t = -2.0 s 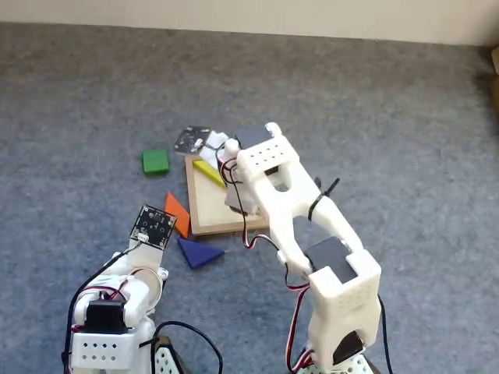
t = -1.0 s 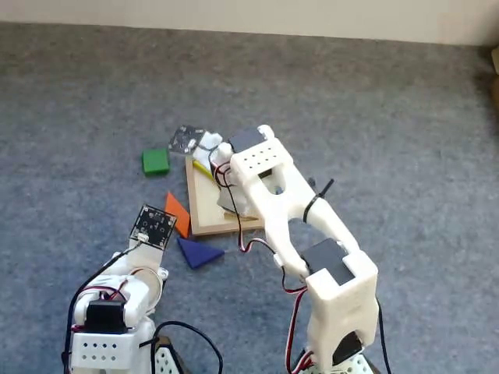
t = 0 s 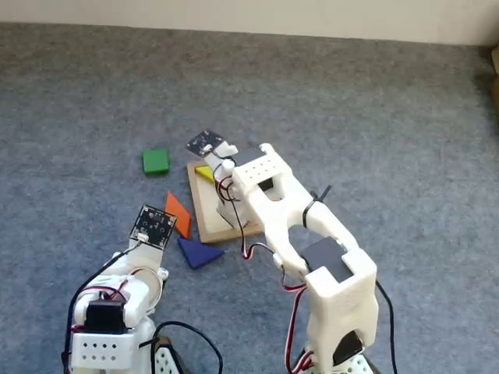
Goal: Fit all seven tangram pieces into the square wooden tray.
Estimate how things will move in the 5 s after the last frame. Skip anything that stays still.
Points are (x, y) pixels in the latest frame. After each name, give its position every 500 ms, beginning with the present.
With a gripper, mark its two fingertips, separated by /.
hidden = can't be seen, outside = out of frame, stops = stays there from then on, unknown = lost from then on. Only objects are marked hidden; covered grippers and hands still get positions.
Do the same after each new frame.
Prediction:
small light blue triangle: hidden hidden hidden hidden (294, 205) (294, 207) (295, 207) (298, 205) (303, 205) (305, 207) (307, 207)
right gripper: (240, 225)/(257, 214) (242, 222)/(260, 212) (251, 215)/(269, 207) (269, 202)/(290, 198) (283, 193)/(305, 191) (281, 199)/(303, 196) (280, 202)/(302, 199) (284, 199)/(307, 196) (290, 200)/(313, 198) (291, 205)/(315, 203) (295, 206)/(315, 203)

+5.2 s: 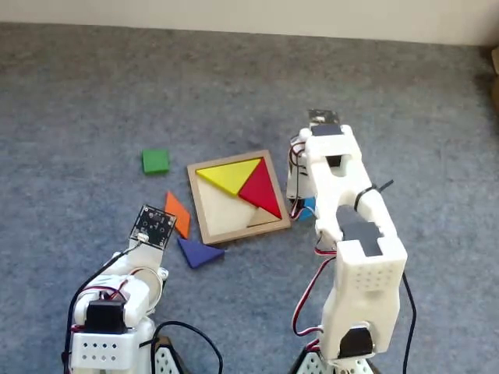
small light blue triangle: (308, 206) (282, 212) (255, 218) (229, 224) (228, 225) (223, 224) (221, 223) (221, 223) (218, 220) (221, 210) (224, 203)
right gripper: (298, 205)/(316, 203) (271, 211)/(289, 207) (244, 218)/(262, 211) (218, 224)/(235, 216) (217, 222)/(235, 213) (219, 232)/(238, 222) (220, 222)/(239, 213) (221, 216)/(239, 208) (215, 224)/(233, 215) (223, 214)/(239, 207) (228, 199)/(242, 194)

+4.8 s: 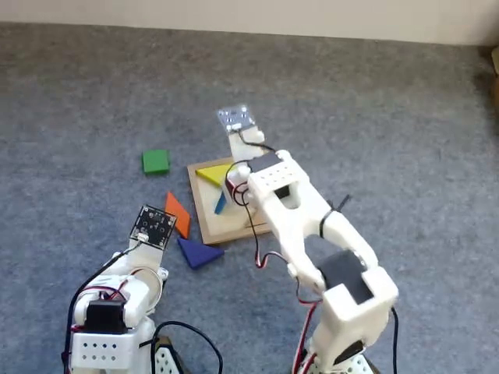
small light blue triangle: (224, 203) (218, 197) hidden (213, 192) (214, 191) (215, 193) (218, 195) hidden hidden (211, 191) (214, 189)
right gripper: (229, 205)/(245, 199) (222, 200)/(234, 195) (213, 197)/(224, 193) (210, 201)/(220, 197) (211, 204)/(221, 200) (215, 203)/(225, 199) (220, 202)/(230, 198) (218, 202)/(228, 198) (210, 200)/(220, 196) (209, 195)/(219, 191) (219, 190)/(229, 188)

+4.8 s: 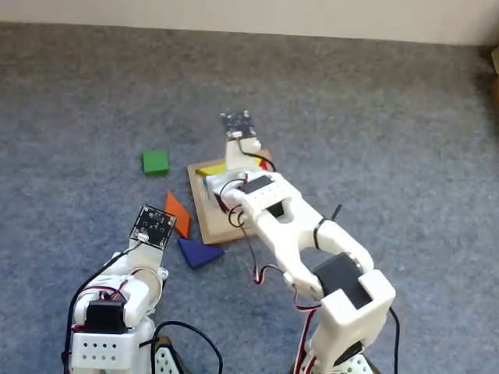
small light blue triangle: (213, 189) (214, 189) (215, 189) (216, 190) (219, 192) (224, 194) stops
right gripper: (214, 191)/(224, 189) (225, 187)/(235, 186) (225, 181)/(235, 179) (213, 192)/(223, 188) (216, 193)/(226, 189) (223, 192)/(233, 188) (253, 176)/(263, 173) (305, 187)/(315, 186) (311, 223)/(320, 221) (323, 211)/(331, 213) (321, 243)/(330, 244)

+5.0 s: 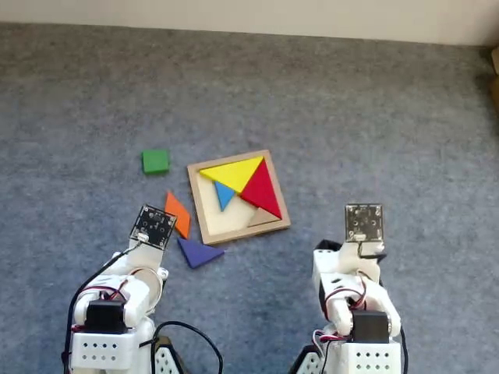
left gripper: (147, 269)/(154, 270) (147, 269)/(154, 270) (147, 269)/(154, 270) (140, 266)/(147, 267) (125, 259)/(132, 260) (106, 243)/(114, 245) (105, 209)/(137, 209) (118, 179)/(164, 179) (131, 163)/(171, 164) (134, 160)/(171, 161) (145, 161)/(173, 165)
right gripper: (321, 243)/(330, 244) (321, 261)/(330, 261) stops

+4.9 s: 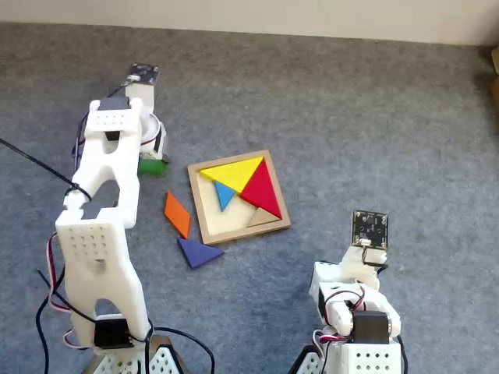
green square: (152, 163) (180, 174) (209, 185) (228, 199) (239, 212) (241, 215) (240, 215) (238, 213) stops
left gripper: (139, 159)/(168, 162) (168, 168)/(196, 175) (197, 178)/(224, 189) (217, 190)/(243, 203) (228, 202)/(256, 215) (224, 201)/(261, 216) (220, 199)/(255, 214) (203, 198)/(238, 207) (186, 197)/(221, 200) (162, 211)/(198, 207) (164, 220)/(199, 213)

